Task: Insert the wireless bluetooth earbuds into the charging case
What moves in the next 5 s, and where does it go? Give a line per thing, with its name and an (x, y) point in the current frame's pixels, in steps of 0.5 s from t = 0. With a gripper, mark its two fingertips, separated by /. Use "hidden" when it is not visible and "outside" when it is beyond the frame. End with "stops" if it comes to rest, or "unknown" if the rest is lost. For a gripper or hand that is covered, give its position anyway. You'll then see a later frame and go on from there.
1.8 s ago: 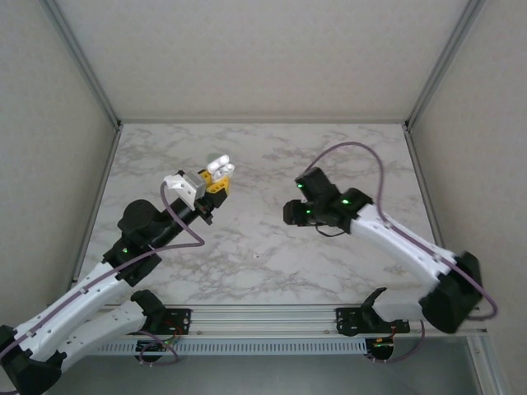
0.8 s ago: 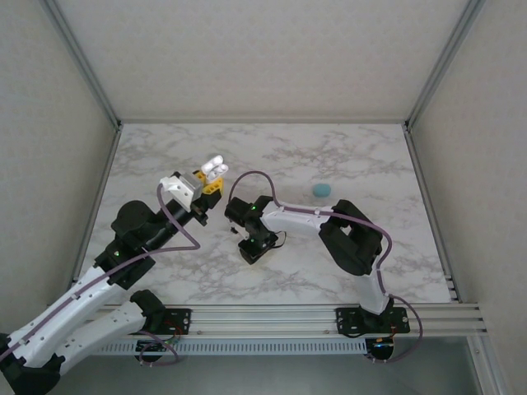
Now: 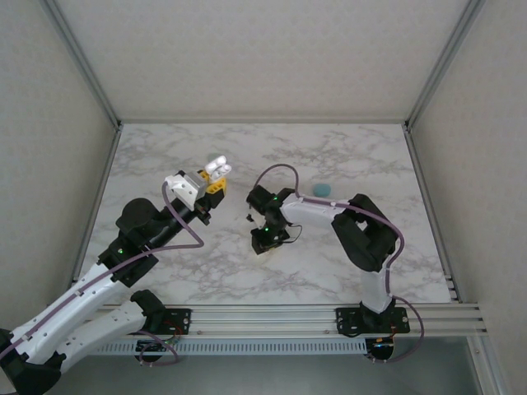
white earbud: hidden (265, 246) hidden hidden hidden hidden hidden hidden (300, 244) (300, 244) hidden
robot's right gripper: (259, 252)/(266, 251) (265, 238)/(276, 238) (262, 242)/(274, 240) (260, 247)/(269, 244) (271, 244)/(276, 242) (301, 239)/(307, 239) (293, 243)/(301, 242) (286, 242)/(294, 242) (286, 235)/(300, 236) (285, 239)/(299, 240) (291, 246)/(306, 247)

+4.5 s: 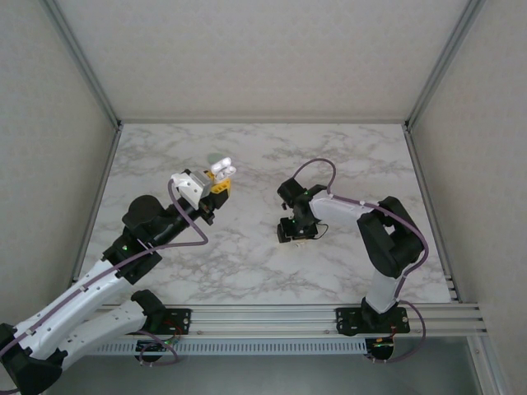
white charging case: (223, 169) (223, 169) (223, 169) (224, 170) (224, 170) (224, 170) (225, 169) (230, 169) (242, 169) stops
robot's left gripper: (225, 176)/(230, 181) (225, 176)/(231, 181) (226, 176)/(231, 181) (226, 176)/(232, 181) (226, 176)/(232, 181) (226, 176)/(232, 181) (227, 176)/(232, 181) (231, 175)/(236, 180) (245, 175)/(250, 180) (249, 178)/(253, 182) (249, 177)/(253, 182)
robot's right gripper: (285, 239)/(299, 240) (291, 246)/(306, 246) (290, 249)/(304, 250) (296, 245)/(309, 246) (291, 246)/(303, 246) (292, 247)/(303, 247) (293, 248)/(301, 248) (293, 221)/(300, 222) (281, 167)/(288, 167) (264, 161)/(271, 160) (257, 163)/(263, 162)

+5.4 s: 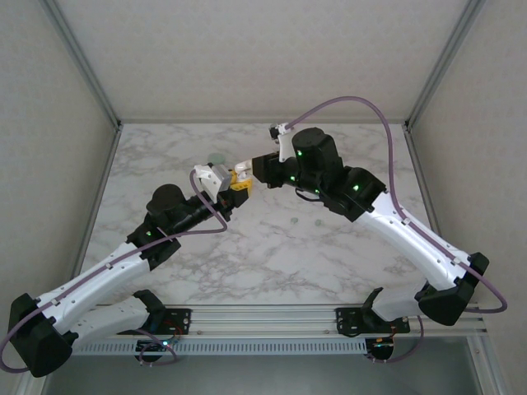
white charging case: (245, 170) (245, 171) (245, 172) (245, 171) (245, 171) (246, 171) (246, 170) (245, 168) (253, 177) (257, 183) (267, 184)
white earbud: hidden hidden hidden hidden hidden hidden (252, 170) (252, 170) (259, 180) (263, 186) hidden
robot's left gripper: (250, 178)/(254, 182) (249, 177)/(253, 182) (249, 177)/(253, 182) (250, 178)/(254, 182) (250, 177)/(254, 182) (250, 178)/(254, 182) (250, 176)/(254, 181) (249, 176)/(254, 181) (254, 182)/(258, 188) (259, 188)/(262, 194) (258, 188)/(261, 193)
robot's right gripper: (254, 161)/(260, 161) (251, 165)/(257, 164) (249, 166)/(256, 164) (248, 168)/(255, 166) (251, 167)/(258, 165) (249, 171)/(257, 168) (249, 172)/(262, 169) (252, 175)/(266, 172) (275, 148)/(287, 152) (253, 165)/(266, 169) (261, 175)/(274, 179)

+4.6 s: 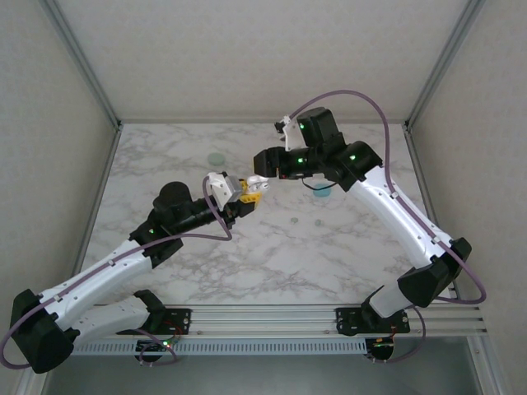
white charging case: (258, 184) (270, 184) (282, 184) hidden (288, 194) stops
robot's left gripper: (259, 190)/(263, 195) (258, 186)/(261, 192) (282, 189)/(286, 191) (297, 196)/(301, 196) (292, 200)/(299, 199) (270, 187)/(287, 186) (220, 162)/(240, 164) (213, 156)/(234, 161) (209, 161)/(229, 165) (213, 161)/(230, 166) (218, 166)/(231, 169)
robot's right gripper: (254, 167)/(266, 171) (267, 176)/(280, 179) (320, 190)/(335, 199) (326, 201)/(340, 212) (326, 203)/(340, 214) (323, 201)/(337, 213) (303, 202)/(318, 211) stops

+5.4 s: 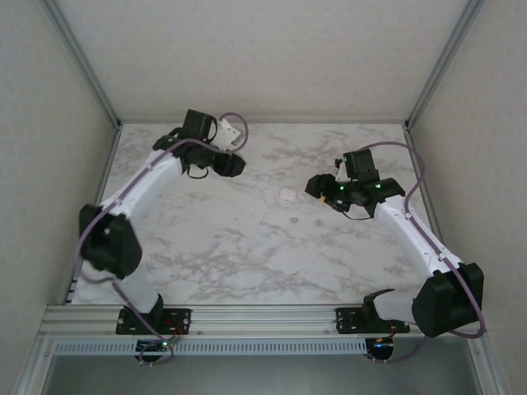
mint green charging case: hidden (245, 193) (252, 197) (253, 197) (254, 197) (268, 184) (273, 166) (270, 165) (272, 175) (272, 183) (270, 186)
robot's left gripper: (235, 161)/(246, 169) (248, 188)/(250, 206) (256, 190)/(255, 209) (257, 192)/(256, 211) (258, 187)/(257, 212) (244, 170)/(261, 188) (259, 166)/(276, 181) (271, 167)/(280, 177) (275, 178)/(279, 185) (272, 188)/(273, 197) (271, 189)/(272, 198)
robot's right gripper: (308, 189)/(321, 201) (286, 178)/(294, 189) (260, 185)/(268, 194) (252, 191)/(260, 198) (252, 193)/(256, 197) (271, 177)/(274, 182) (276, 161)/(277, 167) (274, 163)/(274, 169) (275, 167)/(279, 177) (272, 180)/(276, 187) (271, 183)/(275, 191)

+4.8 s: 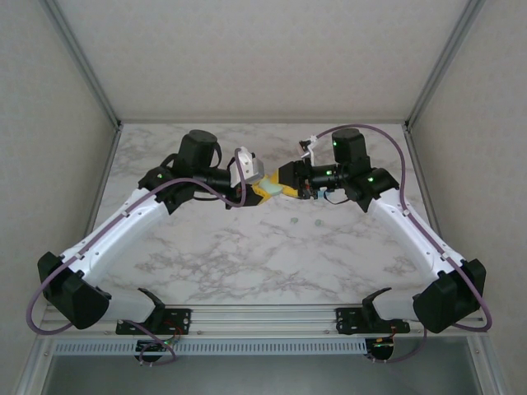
mint green charging case: (270, 186) (269, 187) (269, 185) (265, 174) (263, 167) stops
robot's left gripper: (271, 188)/(272, 197) (271, 189)/(272, 198) (267, 177)/(273, 198) (258, 164)/(268, 185) (261, 163)/(270, 183) (264, 163)/(271, 178) stops
robot's right gripper: (271, 181)/(275, 190) (271, 185)/(275, 193) (274, 185)/(276, 190) (269, 171)/(269, 178) (267, 164)/(267, 171) stops

